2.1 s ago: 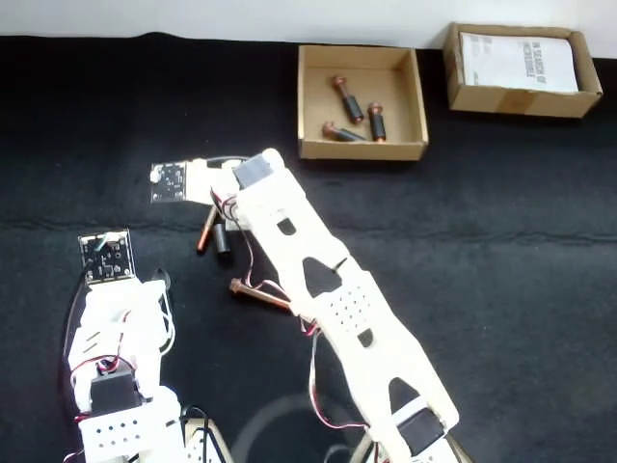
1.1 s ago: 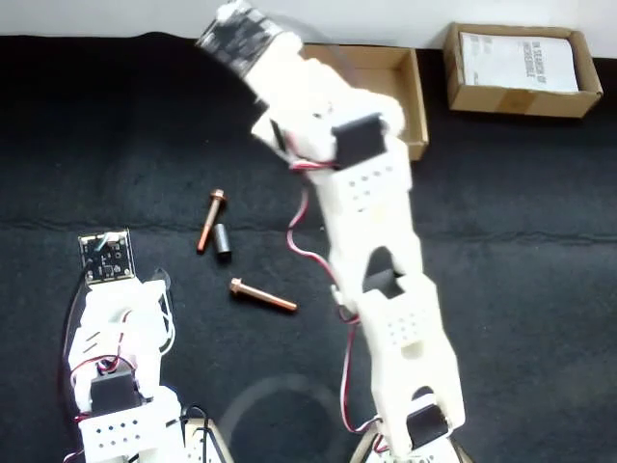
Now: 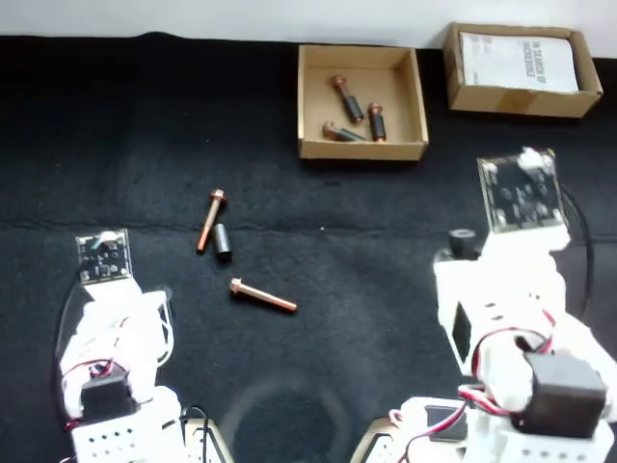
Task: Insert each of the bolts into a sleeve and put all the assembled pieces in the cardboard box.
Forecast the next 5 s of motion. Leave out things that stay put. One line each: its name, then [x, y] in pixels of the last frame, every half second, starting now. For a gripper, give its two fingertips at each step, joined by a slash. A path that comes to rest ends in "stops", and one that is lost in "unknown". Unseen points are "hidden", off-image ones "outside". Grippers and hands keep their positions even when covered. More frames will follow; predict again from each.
black sleeve: [463, 247] [536, 260] hidden hidden hidden hidden [485, 278] [419, 255] [377, 243] [342, 235] [342, 235]
copper bolt: [210, 221] [210, 221] [210, 221] [210, 221] [210, 221] hidden [192, 168] [196, 135] [222, 155] [263, 158] [347, 174]
left gripper: [155, 288]/[167, 287] [127, 260]/[141, 258] [156, 243]/[178, 246] [180, 221]/[202, 222] [194, 216]/[214, 218] [205, 213]/[220, 215] [191, 162]/[204, 164] [189, 113]/[204, 114] [213, 125]/[232, 126] [255, 151]/[276, 152] [337, 164]/[359, 169]
right gripper: [443, 252]/[477, 250] [518, 257]/[549, 263] [564, 290]/[588, 300] [581, 313]/[601, 326] [578, 316]/[598, 329] [565, 314]/[586, 326] [491, 280]/[514, 287] [405, 251]/[431, 255] [361, 239]/[388, 239] [326, 231]/[354, 229] [326, 231]/[352, 228]

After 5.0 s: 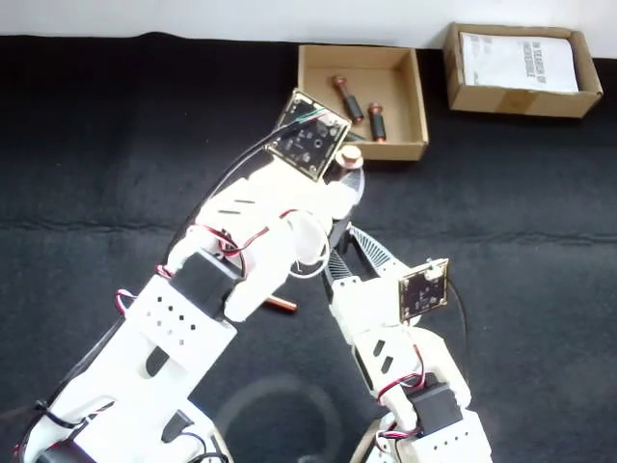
black sleeve: [342, 235] [342, 235] [347, 233] [352, 231] [354, 230] [351, 232] [349, 234] [372, 191] [402, 137] [433, 82] [423, 35]
copper bolt: [347, 174] [348, 170] [351, 171] [353, 173] [354, 180] [351, 197] [348, 214] [372, 177] [403, 127] [433, 77] [423, 32]
left gripper: [337, 164]/[359, 169] [337, 153]/[362, 162] [340, 154]/[364, 163] [343, 156]/[367, 164] [343, 163]/[367, 171] [339, 179]/[363, 189] [335, 195]/[359, 207] [294, 216]/[316, 226] [243, 239]/[263, 246] [191, 261]/[211, 265] [164, 279]/[180, 281]
right gripper: [326, 231]/[352, 228] [326, 231]/[352, 228] [331, 230]/[357, 226] [337, 229]/[362, 224] [339, 228]/[364, 224] [337, 230]/[362, 226] [334, 231]/[361, 228] [356, 186]/[385, 185] [385, 128]/[416, 130] [414, 71]/[446, 76] [407, 34]/[437, 35]

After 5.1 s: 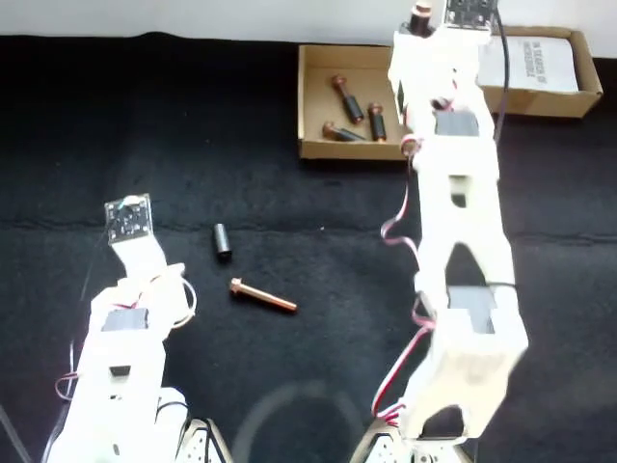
black sleeve: [419, 26] [403, 68] hidden hidden hidden [402, 126] stops
copper bolt: [419, 23] [403, 66] hidden hidden hidden [401, 123] stops
copper bolt in black sleeve: [348, 99] [348, 100] [347, 101] hidden hidden hidden [326, 105] stops
left gripper: [160, 283]/[175, 285] [158, 284]/[174, 284] [157, 283]/[172, 283] [156, 283]/[172, 283] [156, 283]/[172, 283] [149, 284]/[165, 283] [129, 288]/[143, 285] [96, 297]/[109, 291] stops
right gripper: [404, 27]/[433, 28] [390, 71]/[415, 70] [380, 106]/[408, 99] [348, 121]/[377, 110] [298, 133]/[326, 121] [255, 163]/[283, 149] [227, 214]/[256, 197] [212, 244]/[242, 228] [211, 249]/[238, 235] [214, 246]/[232, 238] [243, 212]/[261, 204]

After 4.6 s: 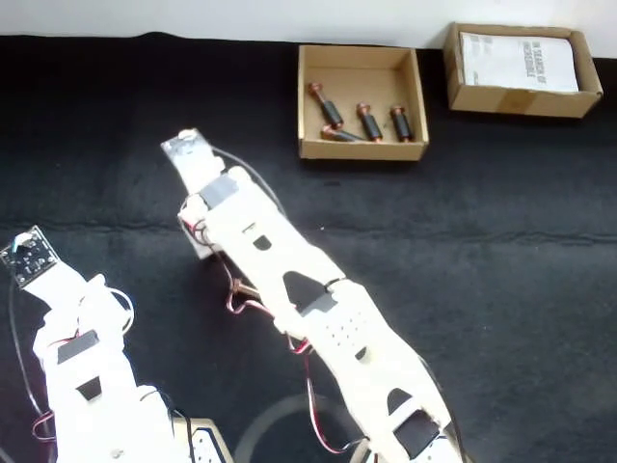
black sleeve: hidden hidden hidden [392, 201] [408, 240] [424, 271] [432, 277] [434, 278] [434, 274] stops
copper bolt: [262, 295] [262, 295] [262, 295] [262, 295] [262, 295] [262, 295] [262, 295] [277, 279] [276, 273] stops
left gripper: [96, 297]/[109, 291] [96, 297]/[109, 291] [104, 295]/[117, 290] [121, 299]/[135, 295] [143, 299]/[160, 295] [181, 310]/[197, 310] [219, 305]/[234, 304] [244, 291]/[260, 287] [246, 263]/[261, 257] [241, 265]/[269, 258] [237, 273]/[277, 265]
right gripper: [214, 246]/[231, 238] [251, 204]/[268, 196] [285, 157]/[306, 149] [346, 183]/[373, 176] [395, 246]/[424, 240] [410, 276]/[438, 271] [418, 283]/[446, 277] [419, 284]/[447, 278] [420, 280]/[447, 274] stops

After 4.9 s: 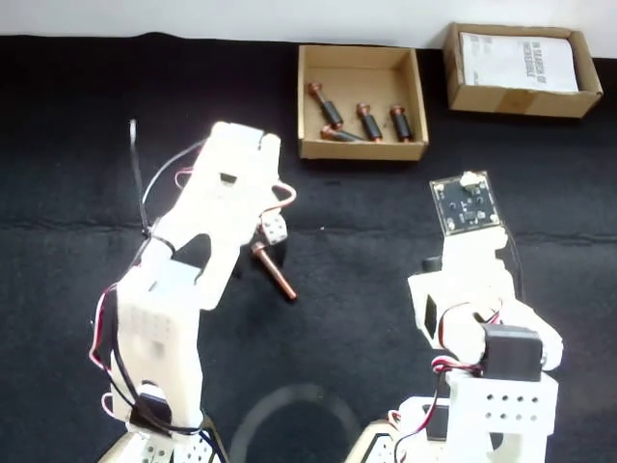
black sleeve: [433, 270] [431, 274] [429, 277] [426, 278] [398, 264] [349, 247] [332, 230] [320, 225] stops
copper bolt: [275, 271] [267, 274] [259, 278] [254, 275] [255, 234] [251, 179] [269, 158] [314, 174] [317, 169] [314, 176] [309, 187]
left gripper: [236, 273]/[279, 264] [238, 272]/[272, 267] [240, 271]/[266, 270] [244, 265]/[262, 267] [249, 223]/[266, 223] [244, 162]/[263, 165] [259, 151]/[283, 154] [305, 165]/[329, 170] [307, 159]/[331, 163] [303, 167]/[327, 171] [297, 180]/[322, 183]
right gripper: [418, 276]/[446, 270] [417, 279]/[445, 273] [416, 282]/[443, 276] [413, 282]/[440, 277] [385, 268]/[411, 263] [334, 248]/[361, 244] [318, 227]/[344, 222] [307, 223]/[331, 217] [307, 218]/[331, 212] stops

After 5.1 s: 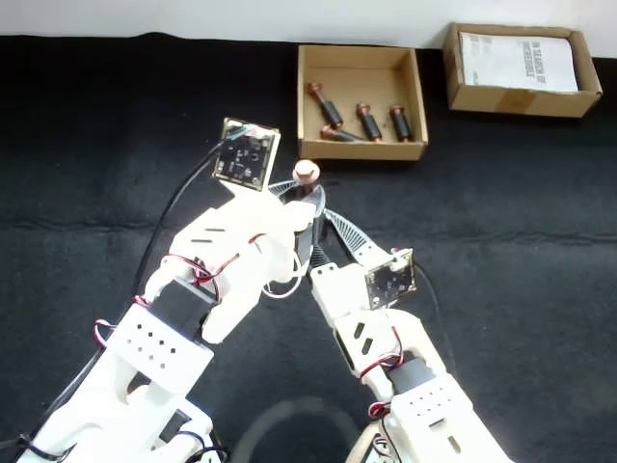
black sleeve: [319, 222] [320, 222] [325, 222] [365, 202] [434, 125] [433, 30] [415, 19] hidden hidden [362, 111] [362, 111]
copper bolt: [308, 189] [312, 194] [321, 202] [366, 199] [435, 119] [434, 27] [415, 16] hidden hidden [355, 115] [355, 115]
copper bolt in black sleeve: [369, 123] [369, 123] [369, 123] [369, 123] [369, 123] [369, 123] [369, 123] [364, 124] [360, 126] stops
left gripper: [296, 182]/[321, 185] [300, 190]/[323, 193] [293, 207]/[329, 213] [241, 251]/[330, 263] [186, 263]/[269, 249] [172, 278]/[247, 257] [154, 282]/[222, 254] [153, 279]/[199, 263] [152, 276]/[176, 271] [151, 275]/[167, 275] [151, 275]/[167, 275]
right gripper: [306, 217]/[328, 210] [306, 218]/[329, 211] [312, 216]/[336, 210] [349, 192]/[377, 189] [417, 112]/[448, 116] [414, 29]/[447, 33] [399, 20]/[430, 21] [387, 56]/[417, 54] [375, 93]/[403, 86] [381, 93]/[410, 88] [414, 61]/[448, 57]

